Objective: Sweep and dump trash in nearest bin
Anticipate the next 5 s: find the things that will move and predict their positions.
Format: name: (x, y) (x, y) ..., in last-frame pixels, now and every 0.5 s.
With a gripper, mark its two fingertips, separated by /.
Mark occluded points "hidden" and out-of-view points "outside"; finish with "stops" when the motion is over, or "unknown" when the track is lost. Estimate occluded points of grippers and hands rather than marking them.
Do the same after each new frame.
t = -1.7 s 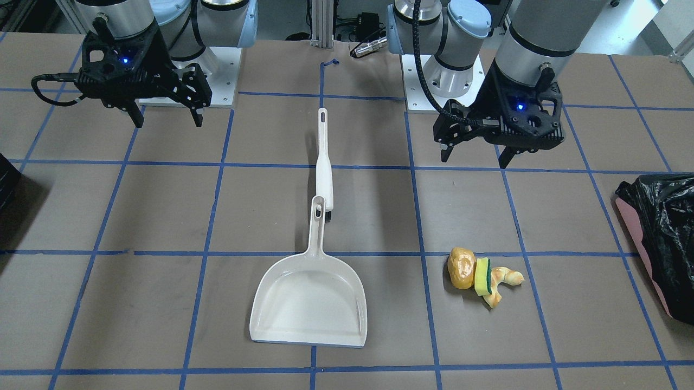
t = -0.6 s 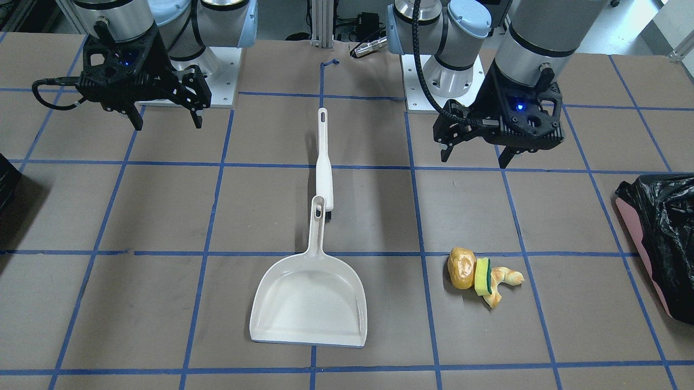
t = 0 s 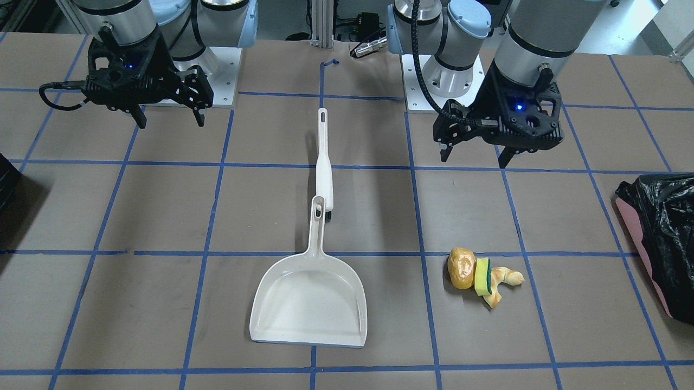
white dustpan: (310, 292) (310, 292) (310, 292) (310, 292) (310, 292) (310, 292) (310, 292) (310, 292) (305, 293) (298, 293) (291, 293)
robot's left gripper: (496, 166)/(444, 159) (494, 159)/(442, 153) (493, 158)/(442, 151) (492, 158)/(441, 151) (499, 169)/(449, 164) (465, 207)/(415, 199) (386, 219)/(340, 207) (346, 229)/(304, 217) (334, 231)/(296, 218) (335, 227)/(300, 215) (326, 225)/(308, 219)
robot's right gripper: (200, 124)/(146, 125) (201, 124)/(149, 125) (215, 126)/(165, 127) (260, 132)/(215, 135) (294, 142)/(254, 148) (320, 145)/(283, 151) (333, 147)/(300, 151) (338, 149)/(307, 153) (337, 147)/(309, 149) (336, 146)/(316, 147) (339, 142)/(317, 143)

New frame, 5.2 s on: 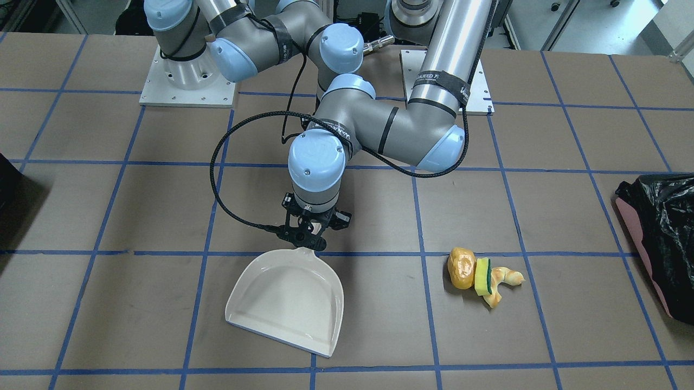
white dustpan: (288, 294) (314, 321) (360, 333) (454, 310) (547, 288) (589, 276) (579, 276) (568, 275) (565, 276) stops
white hand brush: hidden hidden (331, 172) (334, 182) (338, 191) (353, 204) (379, 220) (406, 237) (419, 242) (431, 247) (451, 251)
golden brown potato: (461, 268) (461, 268) (461, 268) (461, 268) (461, 268) (461, 268) (461, 268) (461, 268) (461, 268) (462, 268) (477, 271)
yellow-green sponge: (483, 276) (483, 276) (483, 276) (483, 276) (483, 276) (483, 276) (483, 276) (483, 276) (483, 276) (483, 276) (500, 281)
robot's left gripper: (323, 225)/(310, 220) (326, 237)/(311, 232) (400, 268)/(383, 262) (521, 270)/(503, 260) (632, 249)/(617, 236) (677, 247)/(667, 232) (668, 266)/(662, 252) (646, 275)/(641, 261) (640, 278)/(635, 264) (636, 279)/(631, 265) (633, 280)/(629, 266)
robot's right gripper: (337, 142)/(318, 143) (329, 143)/(320, 143) (329, 142)/(319, 143) (331, 136)/(320, 136) (332, 145)/(321, 146) (354, 169)/(343, 169) (381, 184)/(369, 185) (407, 194)/(396, 194) (420, 199)/(409, 199) (435, 208)/(424, 207) (454, 211)/(443, 210)

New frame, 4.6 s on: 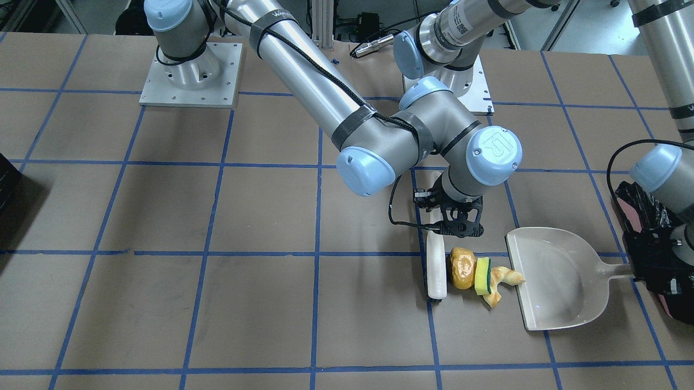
white dustpan: (561, 277) (561, 277) (562, 277) (563, 276) (562, 276) (561, 277) (565, 277) (578, 274) (591, 272) hidden hidden
white hand brush: (435, 248) (457, 252) (479, 257) (501, 259) (522, 255) (546, 244) (539, 237) (480, 239) (421, 240) (381, 225) (343, 206)
golden brown potato: (462, 268) (482, 272) (503, 276) (524, 278) (547, 270) (561, 266) (572, 262) (582, 258) (593, 254) hidden hidden
yellow-green sponge: (483, 276) (506, 282) (530, 289) (553, 296) (567, 307) (571, 308) (578, 306) (594, 303) (610, 300) hidden hidden
curved croissant piece: (502, 284) (516, 289) (530, 295) (543, 300) (552, 303) (555, 302) (560, 299) (575, 298) (589, 296) hidden hidden
robot's left gripper: (635, 279)/(631, 265) (633, 280)/(629, 266) (637, 280)/(633, 266) (637, 281)/(633, 267) (637, 281)/(633, 267) (637, 281)/(633, 267) (636, 282)/(632, 268) (639, 282)/(634, 268) (661, 272)/(654, 258) outside outside
robot's right gripper: (439, 210)/(428, 209) (462, 213)/(451, 212) (480, 224)/(469, 224) (505, 221)/(494, 221) (523, 221)/(512, 222) (550, 205)/(538, 206) (564, 194)/(551, 195) (534, 181)/(521, 182) (436, 191)/(423, 191) (331, 181)/(319, 180) (313, 170)/(303, 169)

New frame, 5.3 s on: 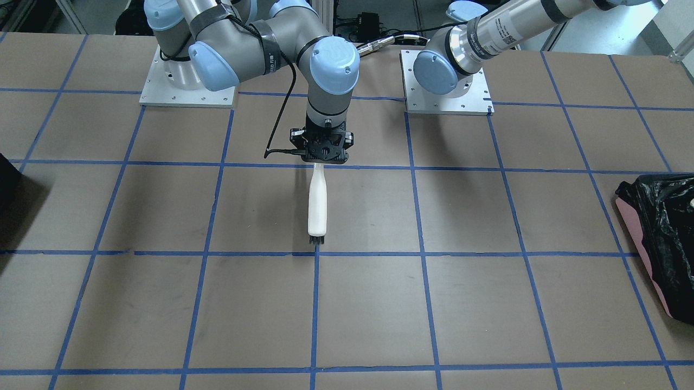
white dustpan: hidden hidden hidden hidden hidden (692, 234) (658, 269) (622, 305) (566, 332) (481, 345) (409, 333)
white hand brush: (318, 193) (317, 187) (317, 181) (318, 179) (319, 178) (321, 177) stops
robot's left gripper: outside outside outside outside outside outside outside outside (607, 276)/(586, 266) (499, 273)/(481, 267) (416, 254)/(400, 251)
robot's right gripper: (323, 159)/(312, 159) (321, 154)/(311, 154) (321, 150)/(311, 149) (325, 146)/(315, 145) (323, 145)/(313, 145) (323, 146)/(311, 145) (336, 147)/(302, 145) (341, 147)/(304, 146) (319, 135)/(278, 136) (269, 130)/(223, 132) (210, 132)/(154, 130)

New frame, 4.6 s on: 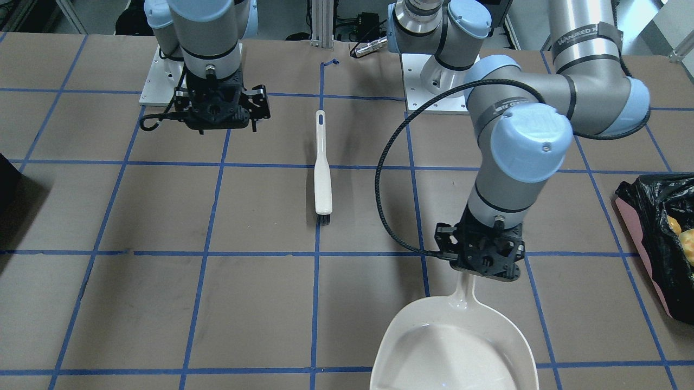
white dustpan: (457, 349) (391, 326) (327, 304) (320, 300) (313, 296) stops
robot's left gripper: (476, 269)/(458, 265) (397, 246)/(381, 243) (353, 229)/(338, 225) (337, 225)/(323, 222) (332, 224)/(318, 222) (328, 225)/(314, 223) (329, 224)/(309, 222) (350, 226)/(309, 221) (411, 236)/(364, 233) (508, 213)/(457, 211) (520, 179)/(469, 176)
robot's right gripper: (253, 130)/(205, 132) (193, 132)/(134, 130) (184, 135)/(123, 134) (196, 136)/(137, 138) (195, 138)/(136, 140) stops

